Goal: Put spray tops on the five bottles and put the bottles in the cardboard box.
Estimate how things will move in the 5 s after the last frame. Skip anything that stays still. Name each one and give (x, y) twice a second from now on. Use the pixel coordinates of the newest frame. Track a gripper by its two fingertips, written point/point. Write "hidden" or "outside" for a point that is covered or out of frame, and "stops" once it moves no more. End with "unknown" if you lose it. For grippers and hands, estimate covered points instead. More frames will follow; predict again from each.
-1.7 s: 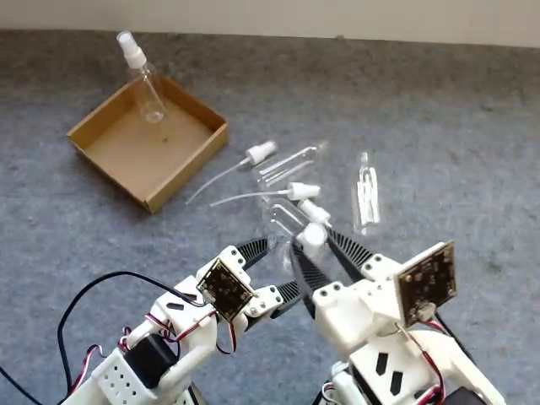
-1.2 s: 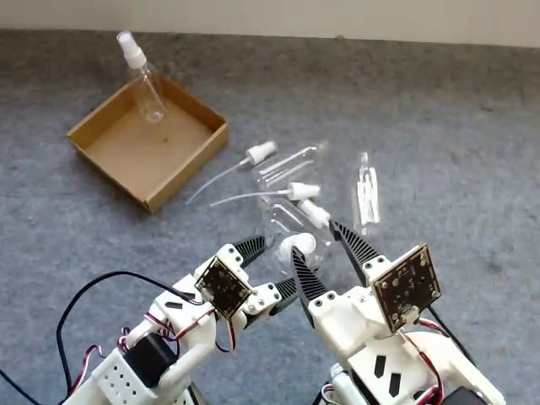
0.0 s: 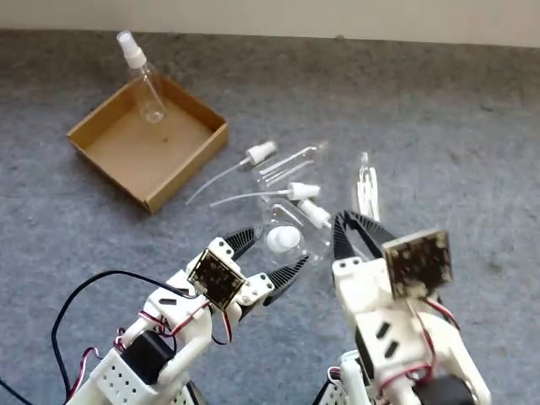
clear plastic bottle: (278, 243) (277, 243) (272, 239) (246, 222) (220, 206) (185, 186) (187, 159) (140, 118) (110, 111) stops
white spray top: (283, 239) (282, 239) (275, 235) (249, 216) (223, 197) (194, 182) (200, 141) (140, 90) (104, 79) (101, 67) (102, 74)
left gripper: (262, 227)/(310, 255) (262, 227)/(309, 255) (256, 224)/(304, 251) (228, 209)/(277, 230) (200, 194)/(251, 208) (163, 174)/(221, 185) (166, 142)/(221, 155) (115, 111)/(164, 114) (87, 106)/(128, 105) (88, 94)/(127, 93) (87, 99)/(127, 97)
right gripper: (338, 214)/(345, 211) (316, 218)/(323, 214) (300, 221)/(306, 217) (306, 220)/(313, 216) (313, 219)/(319, 215) (304, 222)/(310, 218) (301, 219)/(306, 216) stops

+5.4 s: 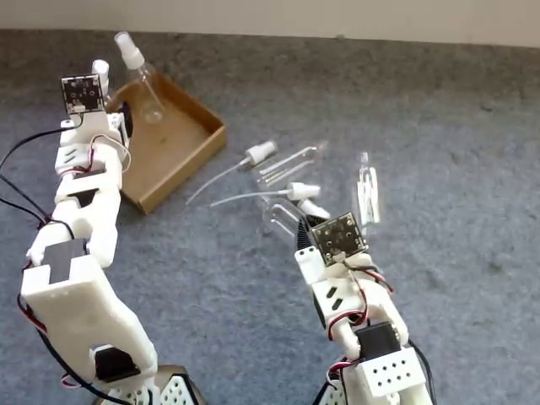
white spray top: (101, 82) (100, 82) (89, 71) (87, 74) (86, 78) stops
left gripper: (86, 103)/(127, 102) (85, 104)/(127, 103) (76, 127)/(122, 129) (72, 130)/(122, 133) (69, 134)/(122, 138) (65, 142)/(122, 145) (82, 171)/(142, 174) (178, 218)/(235, 224) (238, 224)/(288, 232) (259, 228)/(307, 217) (269, 242)/(314, 222)
right gripper: (300, 219)/(306, 215) (300, 219)/(306, 215) (300, 219)/(306, 215) (300, 219)/(306, 215) (300, 219)/(306, 215) (301, 218)/(307, 215) (310, 217)/(316, 214) (339, 212)/(345, 210) (351, 210)/(357, 208) stops

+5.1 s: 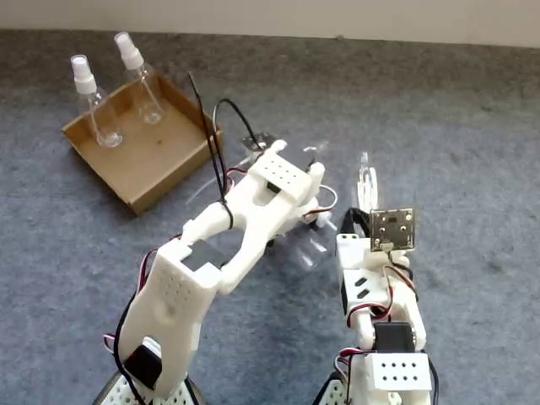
clear plastic bottle: (292, 235) (278, 247) (230, 219) (194, 234) (177, 248) (181, 252) (183, 254) (191, 261) (190, 256) (188, 235) (191, 219)
left gripper: (269, 245)/(315, 226) (260, 247)/(298, 247) (213, 224)/(254, 230) (174, 231)/(219, 243) (158, 244)/(197, 260) (161, 243)/(201, 260) (161, 235)/(204, 253) (164, 248)/(212, 274) (174, 244)/(213, 266) (177, 222)/(219, 240) (181, 205)/(225, 221)

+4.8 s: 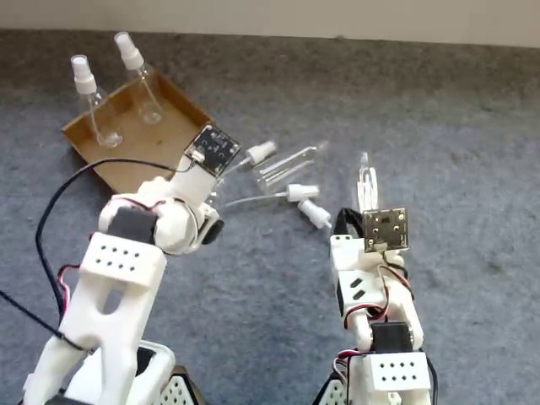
clear plastic bottle: (187, 222) (197, 214) (207, 206) (212, 202) (211, 203) (210, 202) (214, 203) (233, 214) (262, 237) (278, 252) (280, 256)
white spray top: (321, 219) (321, 219) (321, 219) (321, 219) (321, 219) (321, 219) (321, 219) hidden (344, 122) (362, 114) (361, 155)
left gripper: (179, 208)/(222, 224) (184, 201)/(231, 217) (189, 193)/(239, 209) (191, 190)/(244, 205) (189, 192)/(242, 205) (189, 190)/(242, 201) (194, 190)/(247, 201) (215, 197)/(268, 213) (248, 215)/(296, 240) (263, 234)/(310, 262) (267, 236)/(312, 267)
right gripper: (341, 210)/(347, 208) (338, 217)/(347, 213) (336, 224)/(347, 218) (327, 226)/(345, 216) (310, 222)/(337, 205) (308, 225)/(332, 208) (311, 219)/(331, 205) (322, 186)/(338, 175) (331, 135)/(356, 125) (343, 115)/(381, 114) (340, 149)/(378, 146)

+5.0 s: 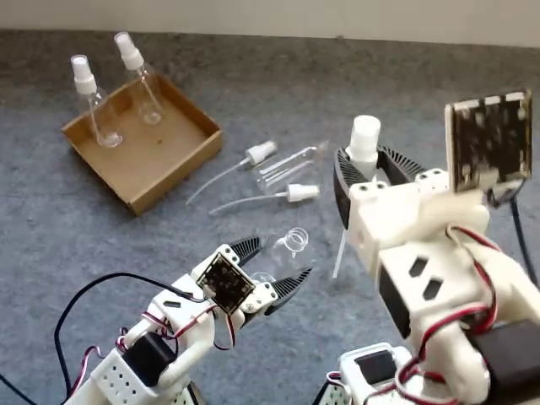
clear plastic bottle: (280, 256) (280, 256) (280, 256) (280, 256) (276, 253) (270, 248) (267, 246) (267, 245) (267, 245) (266, 244) (241, 222)
white spray top: (361, 155) (355, 155) (350, 154) (345, 156) (324, 172) (297, 200) (294, 214) (294, 214) (290, 215) (286, 215) (252, 190)
left gripper: (267, 236)/(312, 267) (267, 236)/(312, 267) (267, 236)/(312, 267) (267, 236)/(312, 267) (264, 233)/(310, 265) (259, 227)/(306, 258) (256, 223)/(303, 251) (256, 223)/(303, 250) (256, 222)/(302, 250) (255, 222)/(301, 249) (224, 202)/(275, 219)
right gripper: (340, 149)/(378, 146) (335, 147)/(374, 145) (331, 144)/(370, 144) (326, 146)/(364, 147) (306, 169)/(341, 167) (285, 208)/(317, 195) (305, 219)/(340, 196) (352, 185)/(394, 173) (329, 193)/(355, 185) (306, 202)/(317, 197) (307, 207)/(314, 204)

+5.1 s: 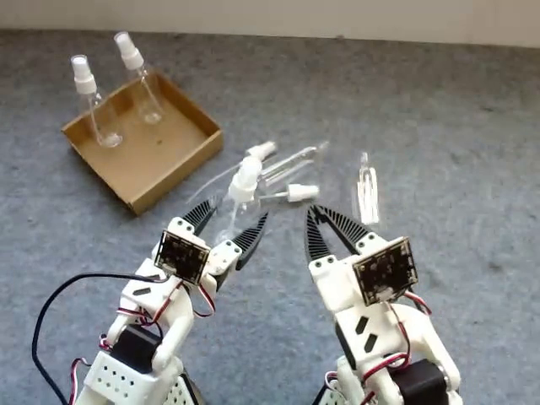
clear plastic bottle: (235, 216) (222, 204) (211, 190) (218, 160) (261, 162) (276, 170) (265, 183) (226, 179) (177, 148) (171, 126) (168, 112)
white spray top: (244, 184) (227, 172) (211, 159) (221, 122) (272, 126) (289, 137) (270, 156) (222, 153) (170, 117) (166, 90) (164, 76)
left gripper: (216, 197)/(268, 212) (201, 184)/(257, 195) (186, 167)/(248, 176) (194, 137)/(257, 146) (243, 141)/(297, 157) (257, 150)/(310, 169) (246, 160)/(301, 179) (203, 157)/(262, 169) (150, 134)/(208, 135) (146, 112)/(199, 112) (145, 98)/(192, 96)
right gripper: (309, 208)/(315, 205) (301, 211)/(307, 208) (282, 211)/(288, 208) (254, 218)/(259, 215) (249, 221)/(254, 218) (249, 222)/(254, 218) (255, 221)/(260, 219) (260, 221)/(266, 219) (262, 223)/(268, 220) (263, 227)/(269, 224) (264, 230)/(270, 227)

